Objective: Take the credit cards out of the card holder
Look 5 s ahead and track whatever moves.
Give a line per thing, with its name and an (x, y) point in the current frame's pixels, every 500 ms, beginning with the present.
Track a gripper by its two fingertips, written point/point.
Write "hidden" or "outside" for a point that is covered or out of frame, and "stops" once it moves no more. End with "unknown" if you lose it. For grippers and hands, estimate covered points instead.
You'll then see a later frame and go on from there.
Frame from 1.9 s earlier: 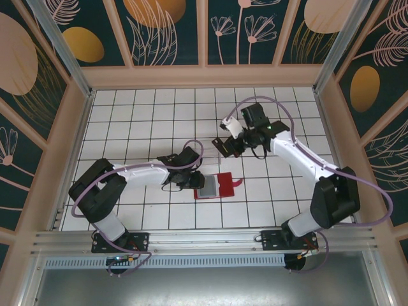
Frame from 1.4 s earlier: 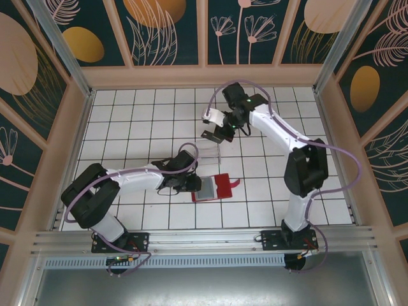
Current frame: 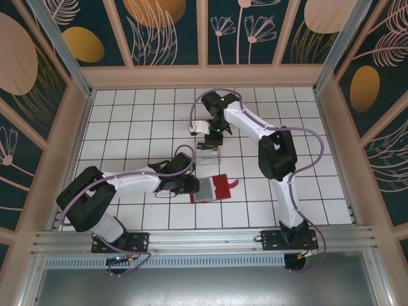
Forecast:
robot's left gripper: (191, 189)/(197, 189) (191, 189)/(196, 189) (189, 189)/(195, 189) (188, 189)/(194, 188) (188, 182)/(195, 181) (167, 180)/(174, 177) (162, 182)/(170, 179) (163, 182)/(170, 180) (164, 183)/(170, 181) (174, 182)/(180, 180) (179, 179)/(185, 178)
robot's right gripper: (209, 144)/(209, 144) (207, 142)/(207, 138) (203, 130)/(205, 125) (214, 135)/(217, 135) (220, 158)/(225, 159) (202, 182)/(208, 182) (195, 192)/(203, 190) (194, 193)/(204, 191) (198, 193)/(202, 192) (201, 190)/(205, 189) (214, 187)/(221, 186)

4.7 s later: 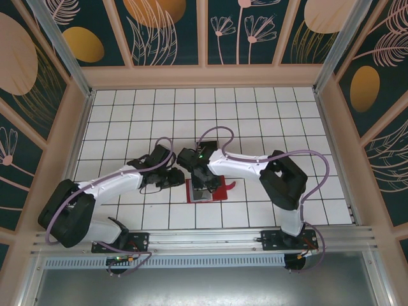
robot's left gripper: (177, 182)/(183, 181) (181, 177)/(186, 176) (185, 181)/(190, 180) (188, 188)/(193, 187) stops
robot's right gripper: (204, 188)/(210, 187) (224, 186)/(231, 185) (214, 183)/(221, 183) (207, 185)/(211, 186) (206, 186)/(209, 187) (206, 189)/(208, 189) (205, 189)/(207, 190) (206, 189)/(207, 190) stops

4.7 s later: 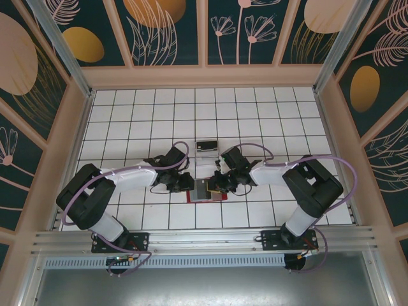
black credit card: (203, 189) (206, 188) (213, 186) (211, 171) (208, 156) (207, 146) stops
robot's left gripper: (188, 189)/(192, 188) (187, 187)/(190, 187) (186, 184)/(190, 183) (186, 181)/(190, 180) (186, 180)/(190, 180) (184, 182)/(188, 182) stops
robot's right gripper: (208, 189)/(210, 190) (212, 187)/(212, 188) (217, 185)/(217, 185) (216, 170)/(216, 170) (213, 156)/(213, 156) (214, 144)/(214, 144) (210, 137)/(210, 136) (211, 142)/(211, 142) (210, 144)/(210, 144) (209, 141)/(209, 136) (207, 135)/(209, 132)

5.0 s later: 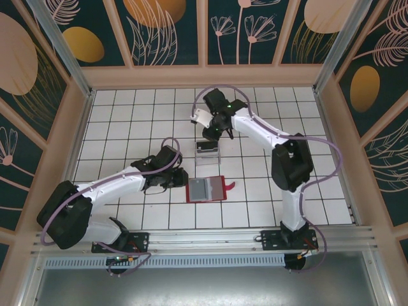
robot's left gripper: (182, 181)/(186, 180) (183, 177)/(187, 176) (172, 168)/(176, 166) (162, 169)/(166, 167) (161, 173)/(165, 172) (161, 173)/(165, 172) (163, 173)/(167, 172) (168, 173)/(172, 172) (170, 172)/(174, 171) (178, 172)/(182, 171) (185, 178)/(189, 177)
robot's right gripper: (207, 136)/(209, 132) (212, 142)/(217, 142) (204, 162)/(210, 162) (194, 190)/(202, 189) (192, 193)/(200, 192) (193, 194)/(200, 193) (196, 194)/(198, 194) (201, 191)/(204, 191) (213, 189)/(217, 189) (228, 190)/(233, 190) (216, 184)/(220, 185)

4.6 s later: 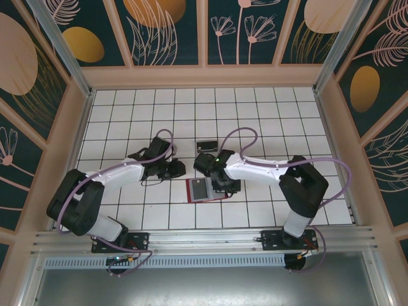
robot's left gripper: (180, 173)/(184, 172) (186, 180)/(190, 179) (188, 184)/(192, 183) (188, 187)/(192, 186) (189, 187)/(192, 186) (189, 187)/(192, 186) (189, 187)/(192, 186) (189, 187)/(193, 186) (189, 187)/(192, 186) (186, 183)/(190, 182) (190, 184)/(194, 183)
robot's right gripper: (227, 189)/(232, 189) (213, 183)/(216, 183) (205, 183)/(208, 184) (207, 187)/(209, 188) (206, 188)/(208, 188) (205, 188)/(209, 188) (206, 188)/(209, 188) (208, 187)/(209, 187) (212, 186)/(212, 186) (210, 183)/(212, 183) (209, 182)/(213, 183)

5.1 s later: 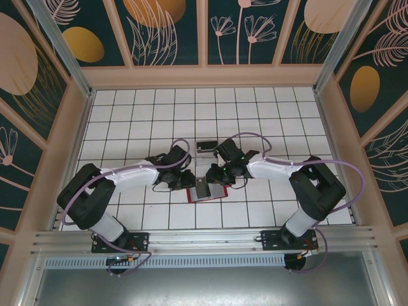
black credit card: (202, 187) (202, 187) (203, 187) (204, 187) (208, 183) (210, 170) (211, 156) (209, 150) (207, 145) stops
robot's right gripper: (208, 181)/(212, 182) (207, 185)/(212, 186) (206, 187)/(209, 188) (209, 186)/(210, 186) (215, 183)/(215, 183) (217, 175)/(217, 175) (215, 152)/(215, 152) (216, 147)/(216, 147) (208, 136)/(208, 136) (210, 142)/(210, 141) (209, 145)/(209, 144)

